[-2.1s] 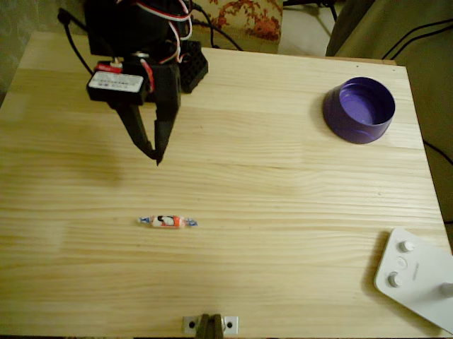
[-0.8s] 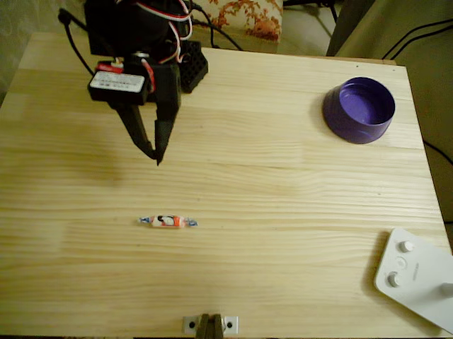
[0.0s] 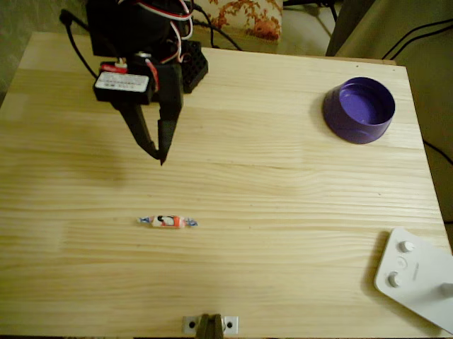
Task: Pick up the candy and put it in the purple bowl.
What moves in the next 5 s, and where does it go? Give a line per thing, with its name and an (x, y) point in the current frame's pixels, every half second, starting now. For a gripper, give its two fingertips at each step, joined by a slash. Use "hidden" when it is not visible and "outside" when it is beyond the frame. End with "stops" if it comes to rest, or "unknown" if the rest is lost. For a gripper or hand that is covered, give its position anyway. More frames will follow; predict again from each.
gripper: (159, 163)/(159, 163) (158, 163)/(158, 163) (146, 161)/(146, 161) (134, 176)/(134, 176) (143, 205)/(143, 205) (161, 207)/(159, 211) (169, 201)/(148, 242) (178, 202)/(159, 245) (176, 203)/(158, 245) (170, 208)/(155, 242) (169, 210)/(163, 224)

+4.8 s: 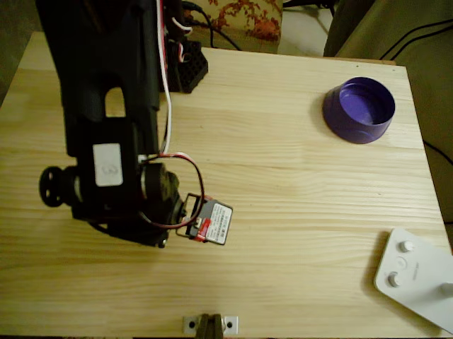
wrapped candy: hidden hidden hidden (212, 184) (275, 114) (339, 44) (384, 15) (397, 47) (396, 71) (382, 90) (368, 108)
gripper: (169, 210)/(160, 231) (168, 210)/(164, 219) (170, 210)/(165, 219) (212, 198)/(202, 206) (266, 132)/(253, 140) (356, 36)/(353, 45) (392, 5)/(393, 13) (392, 54)/(393, 61) (389, 75)/(390, 81) (381, 85)/(382, 95) (372, 88)/(373, 106)

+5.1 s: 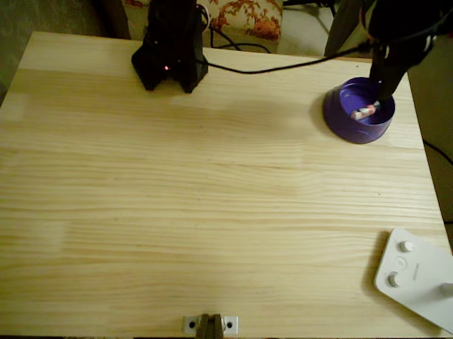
gripper: (377, 84)/(379, 101) (384, 79)/(384, 79) (300, 111)/(300, 111) (153, 138)/(153, 138) (122, 149)/(122, 149) (131, 159)/(131, 159) (152, 165)/(152, 165) stops

